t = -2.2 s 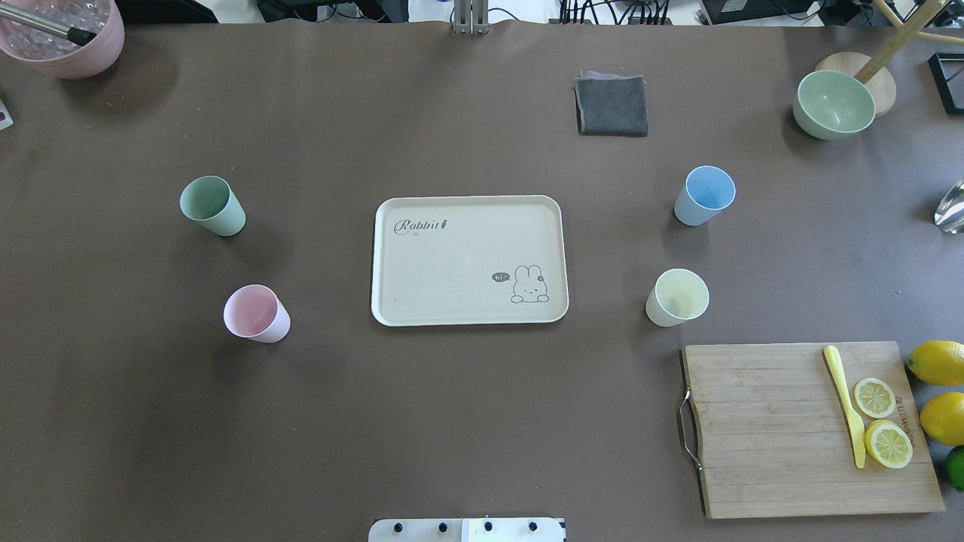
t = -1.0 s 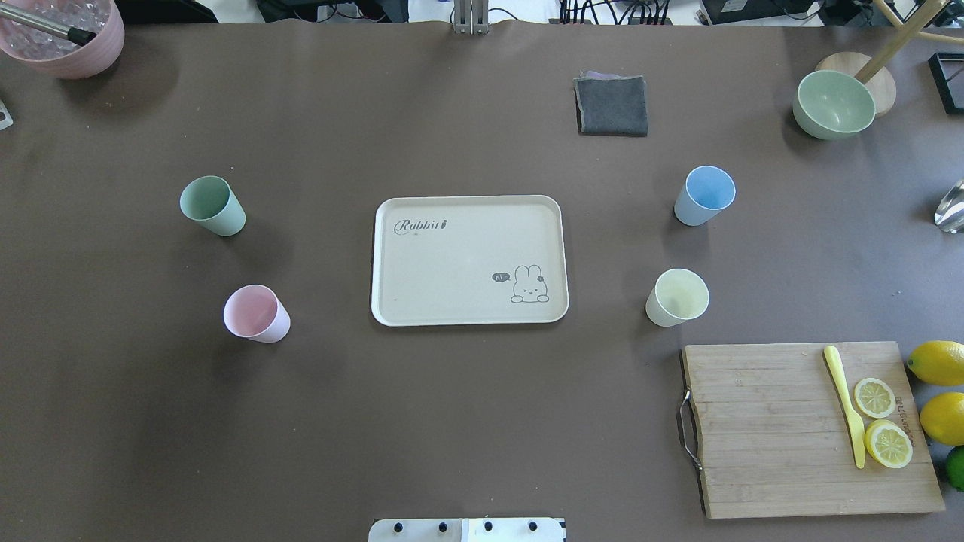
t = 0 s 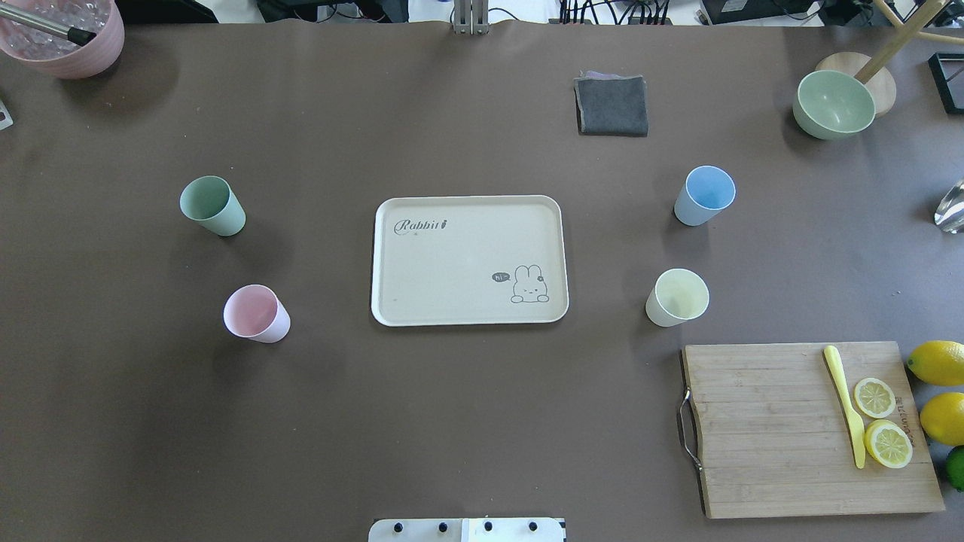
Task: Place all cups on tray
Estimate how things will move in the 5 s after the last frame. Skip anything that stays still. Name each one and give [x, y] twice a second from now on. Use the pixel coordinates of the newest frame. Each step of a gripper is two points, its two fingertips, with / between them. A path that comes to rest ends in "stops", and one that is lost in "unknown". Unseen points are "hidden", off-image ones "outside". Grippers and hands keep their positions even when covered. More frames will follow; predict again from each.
robot's left gripper: outside outside outside outside [3, 154]/[58, 162] [101, 204]/[157, 203] [169, 274]/[227, 275] [191, 300]/[247, 304] [211, 308]/[249, 311] [236, 317]/[248, 318] [254, 299]/[255, 299]

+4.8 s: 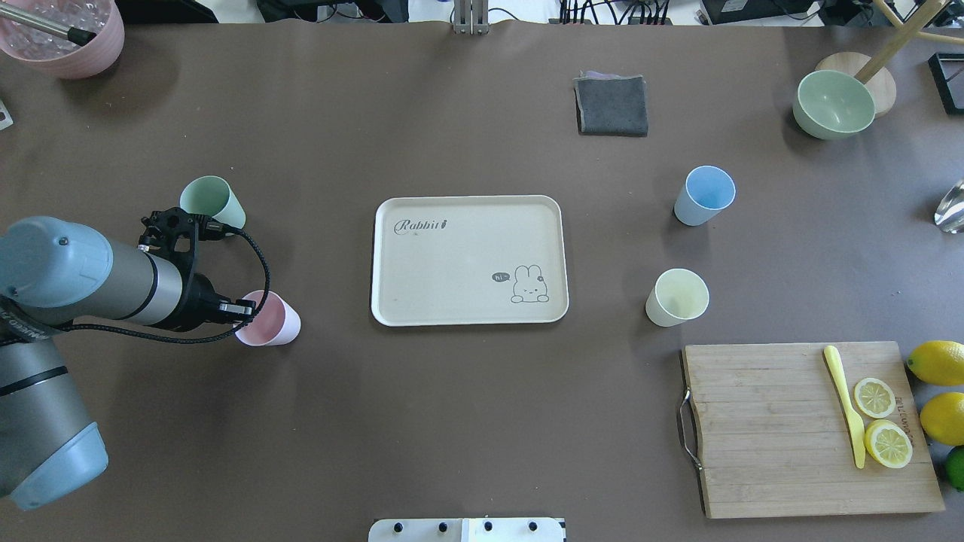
pink cup: [268, 319] [289, 291] [355, 250] [368, 248] [381, 250] [395, 268] [405, 281] stops
robot's left gripper: [246, 316]/[247, 316] [290, 271]/[291, 271] [332, 252]/[333, 252] [342, 248]/[344, 248] [358, 252]/[359, 252] [379, 272]/[381, 272] [385, 283]/[388, 283] [366, 275]/[406, 274] [360, 265]/[418, 264] [358, 261]/[417, 260] [349, 243]/[408, 241]
robot's right gripper: outside outside [856, 191]/[920, 197] [726, 217]/[790, 222] [675, 229]/[737, 231] [676, 234]/[738, 235] [678, 235]/[740, 237] [677, 251]/[738, 251] [680, 276]/[738, 277] [677, 290]/[725, 289] [689, 289]/[691, 289]

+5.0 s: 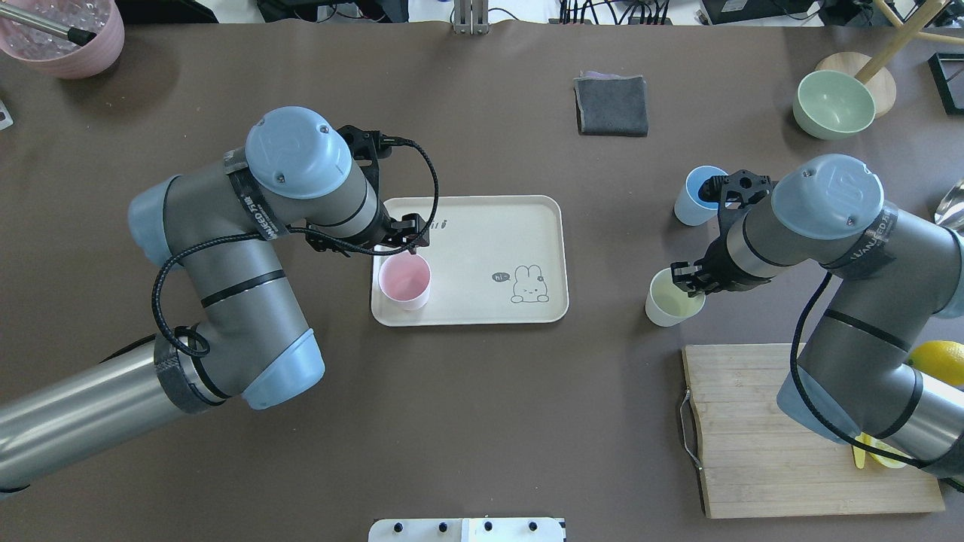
pale yellow cup: [675, 297] [646, 269] [586, 233] [539, 229] [528, 251] [521, 266] stops
green cup: hidden [212, 205] [212, 205] [212, 205] [212, 205] [212, 205] [212, 205] [217, 208] [224, 211] [259, 190] [303, 175]
robot's left gripper: [348, 241]/[407, 239] [301, 189]/[362, 190] [227, 140]/[287, 150] [153, 118]/[211, 134] [135, 114]/[192, 131] [144, 134]/[198, 150] [137, 177]/[188, 191] [174, 211]/[223, 223] [206, 215]/[216, 218] [212, 177]/[214, 177] [296, 182]/[298, 182]
robot's right gripper: [688, 289]/[690, 289] [668, 268]/[670, 268] [606, 230]/[608, 230] [555, 232]/[557, 232] [542, 260]/[544, 260] [535, 261]/[548, 262] [519, 236]/[575, 242] [539, 211]/[598, 221] [554, 197]/[613, 209] [573, 183]/[632, 196] [651, 161]/[709, 167]

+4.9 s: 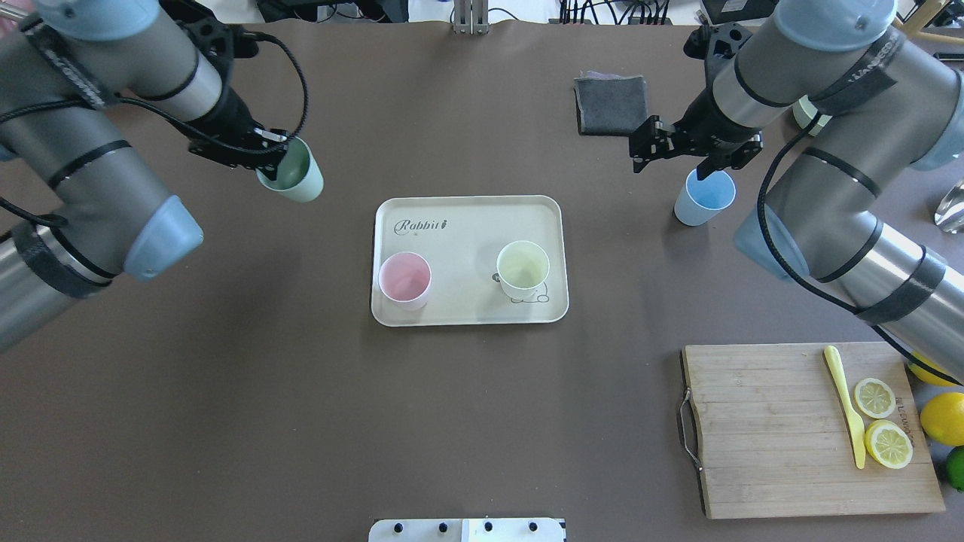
green cup: [289, 169] [355, 198] [400, 218] stops
blue cup: [705, 196] [705, 196] [705, 196] [705, 196] [705, 196] [704, 196] [698, 192] [671, 185] [617, 196] [562, 208] [520, 217]
robot's left gripper: [268, 173]/[270, 173] [364, 209]/[365, 209] [380, 226]/[382, 226] [389, 221]/[391, 221] [367, 196]/[408, 196] [358, 189]/[414, 189] [353, 179]/[411, 179] [303, 142]/[363, 147] [213, 112]/[270, 126] [161, 93]/[219, 112] [127, 63]/[187, 83]
robot's right gripper: [632, 168]/[690, 175] [698, 146]/[756, 148] [712, 153]/[767, 153] [718, 160]/[773, 160] [712, 185]/[766, 185] [706, 203]/[756, 201] [714, 200]/[722, 200] [690, 180]/[692, 180] [621, 182]/[622, 182] [560, 201]/[562, 201] [537, 218]/[540, 218]

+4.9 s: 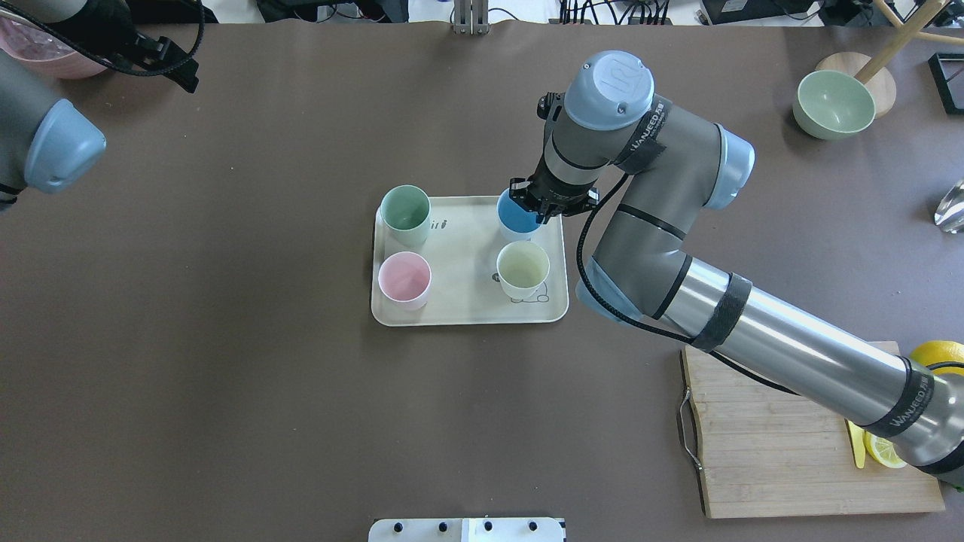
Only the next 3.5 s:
robot's left gripper: [132, 66]/[192, 86] [106, 63]/[167, 84] [62, 84]/[124, 104] outside outside outside outside outside
robot's right gripper: [540, 217]/[542, 217] [524, 188]/[557, 195] [582, 121]/[643, 140] [757, 160]/[823, 167] outside outside outside outside

